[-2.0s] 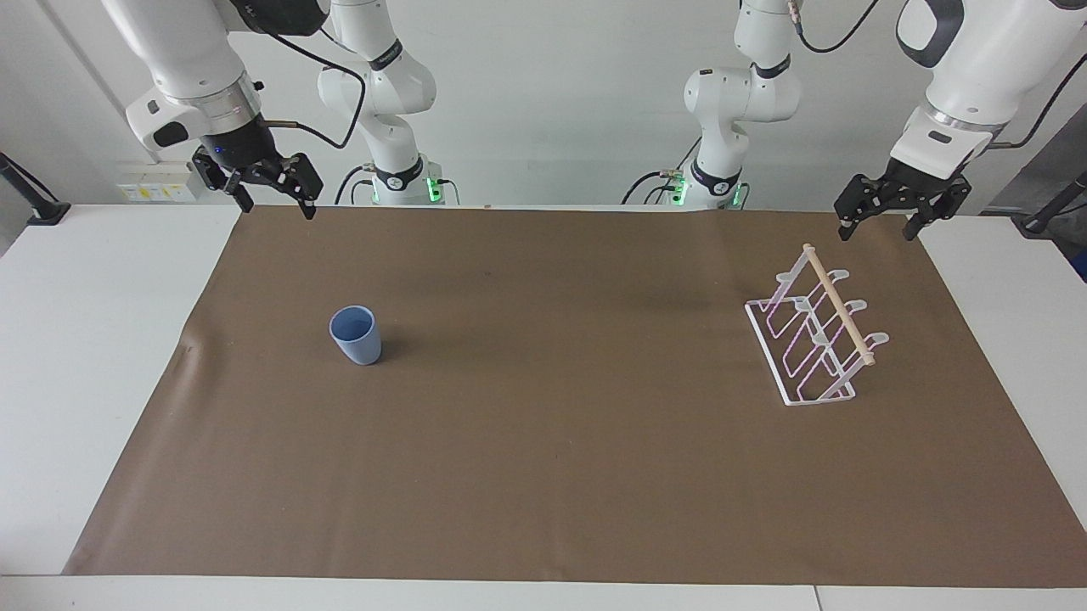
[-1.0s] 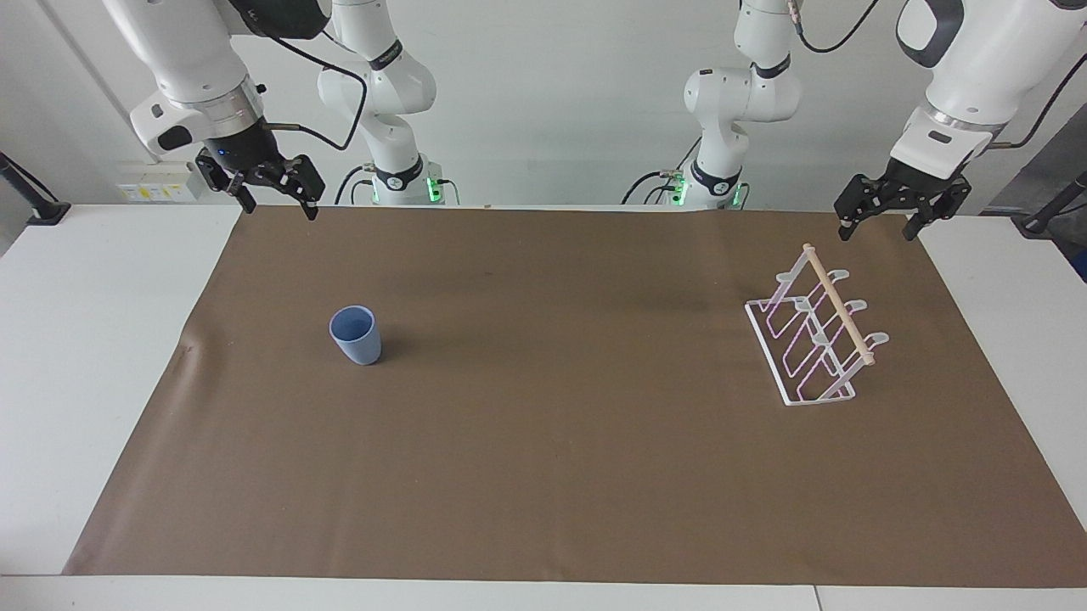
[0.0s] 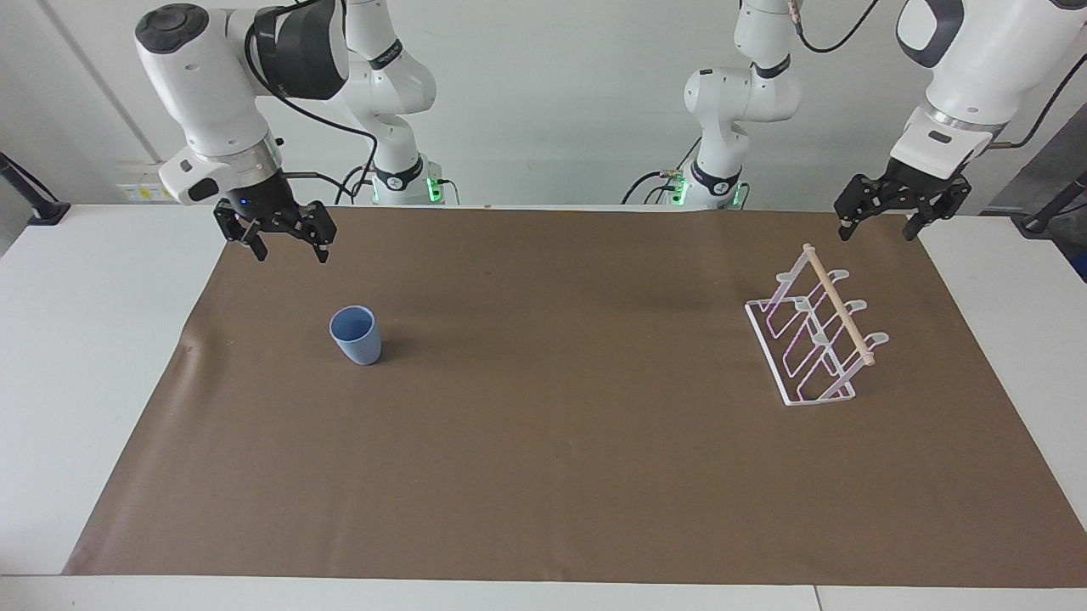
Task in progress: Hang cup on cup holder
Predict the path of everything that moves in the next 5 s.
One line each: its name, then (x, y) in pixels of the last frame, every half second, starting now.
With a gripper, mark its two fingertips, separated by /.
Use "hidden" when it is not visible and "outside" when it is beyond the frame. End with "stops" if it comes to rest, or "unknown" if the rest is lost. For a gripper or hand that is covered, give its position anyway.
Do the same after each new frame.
blue cup: (355, 334) (355, 334) (355, 334) (355, 334) (371, 324) (428, 298) (505, 253) (543, 229) (573, 232) (586, 234) (583, 233)
robot's left gripper: (847, 236)/(908, 235) (847, 236)/(907, 235) (846, 236)/(906, 235) (845, 236)/(906, 235) (845, 236)/(905, 236) (847, 236)/(907, 236) (802, 252)/(850, 255) (761, 252)/(786, 252) (691, 248)/(696, 239) (630, 247)/(625, 238) (629, 246)/(615, 235)
robot's right gripper: (266, 258)/(323, 259) (291, 314)/(343, 309) (301, 336)/(349, 330) (325, 338)/(343, 336) (344, 328)/(347, 328) (400, 305)/(401, 304) (485, 261)/(487, 259) (527, 238)/(528, 237) (569, 241)/(570, 240) stops

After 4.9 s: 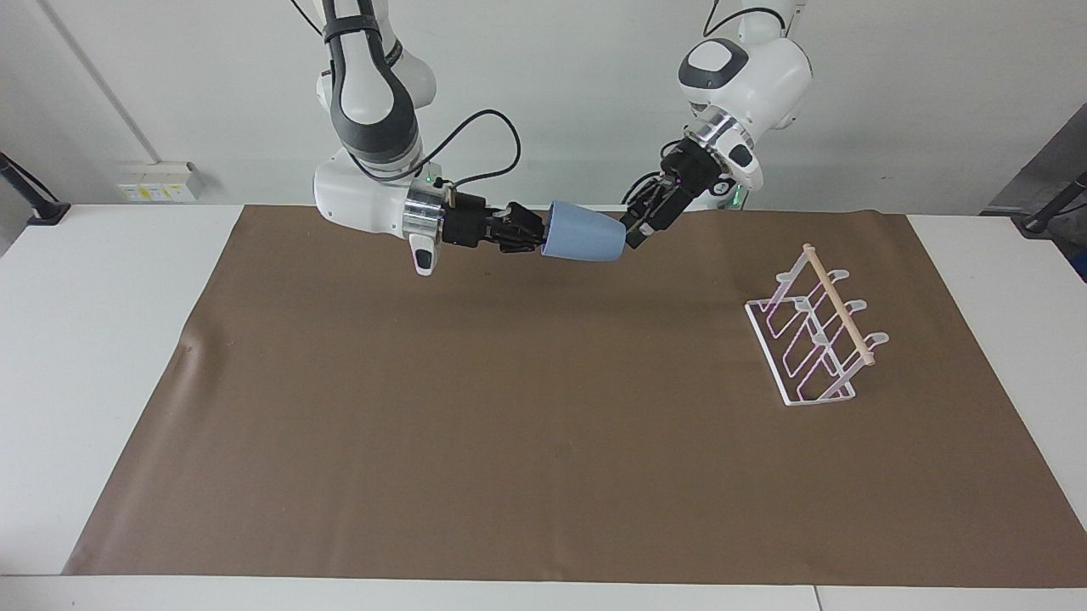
blue cup: (583, 233) (588, 233) (588, 236) (591, 235) (593, 234) (592, 236) (588, 237) (585, 240) (623, 255) (700, 279) (797, 297)
robot's left gripper: (629, 246)/(616, 235) (673, 245)/(643, 234) (665, 248)/(637, 236) (640, 251)/(618, 236) (626, 254)/(606, 239) (623, 254)/(604, 241) (619, 255)/(605, 245) (610, 253)/(597, 243) (637, 268)/(634, 260) (722, 294)/(736, 283) (823, 304)/(844, 287)
robot's right gripper: (567, 241)/(568, 240) (570, 240)/(571, 239) (571, 243)/(571, 242) (574, 243)/(575, 241) (574, 243)/(575, 242) (573, 244)/(574, 243) (572, 246)/(572, 245) (568, 252)/(574, 242) (533, 269)/(555, 247) (459, 290)/(498, 275) (367, 303)/(420, 302)

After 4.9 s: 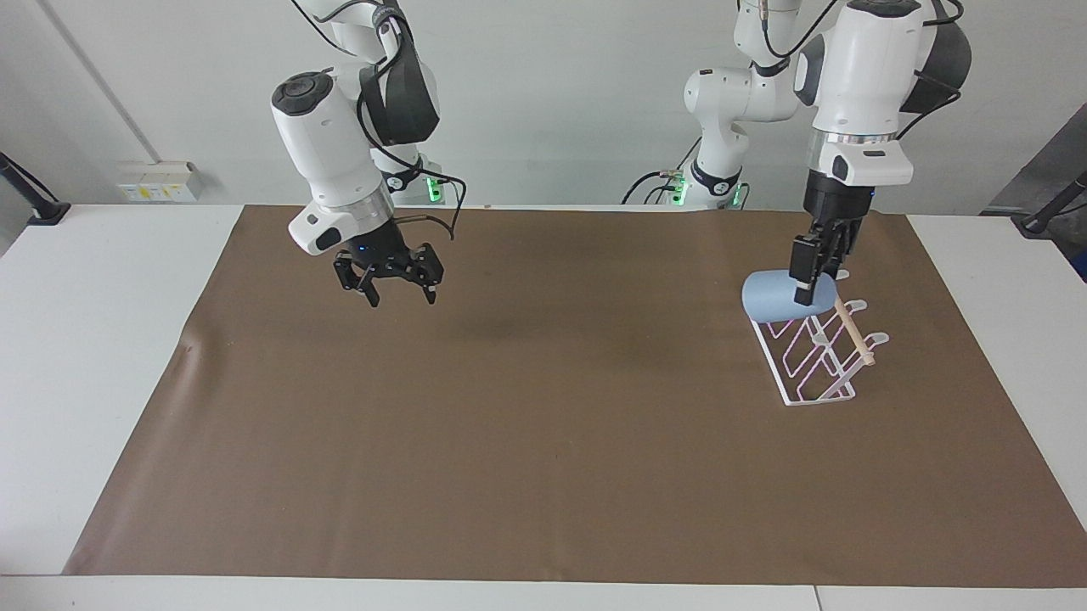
blue cup: (788, 295) (864, 311) (851, 329) (857, 335) (859, 340) (855, 341) (851, 341) (847, 342) (825, 355) (813, 361) (812, 362)
robot's left gripper: (808, 303)/(828, 287) (883, 312)/(906, 295) (868, 331)/(892, 315) (871, 338)/(898, 322) (872, 344)/(898, 327) (863, 345)/(891, 329) (862, 347)/(893, 330) (853, 349)/(885, 333) (851, 348)/(887, 330) (847, 346)/(893, 323) (851, 338)/(887, 316)
robot's right gripper: (377, 303)/(429, 300) (312, 267)/(369, 270) (277, 226)/(336, 232) (252, 215)/(312, 221) stops

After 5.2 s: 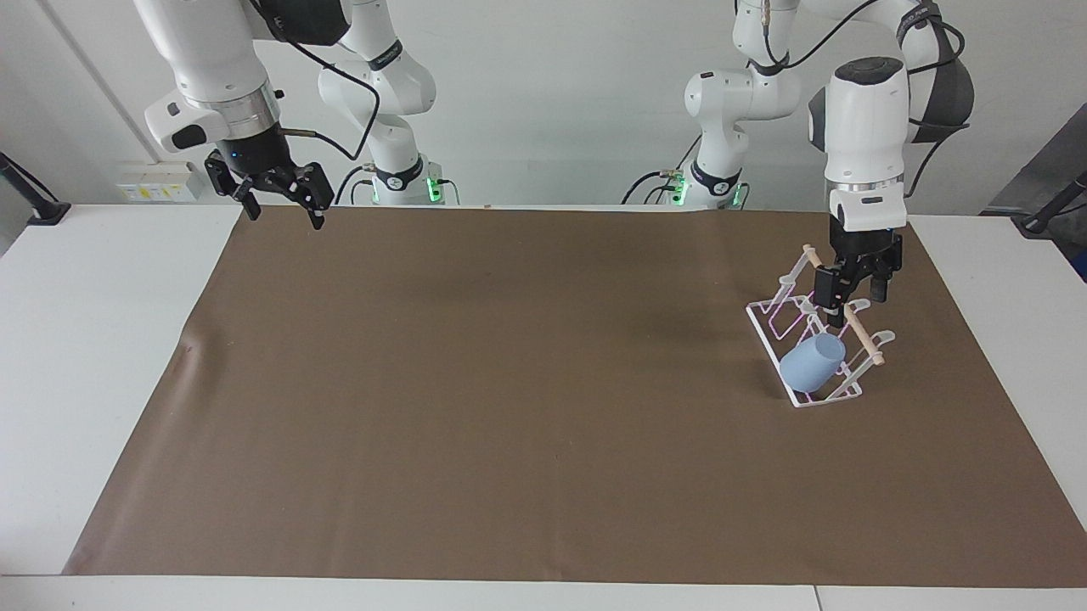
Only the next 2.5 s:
robot's left gripper: (839, 325)/(879, 301) (831, 280)/(883, 266) (814, 249)/(871, 238) (788, 227)/(847, 221) (788, 210)/(846, 202) (797, 206)/(854, 197)

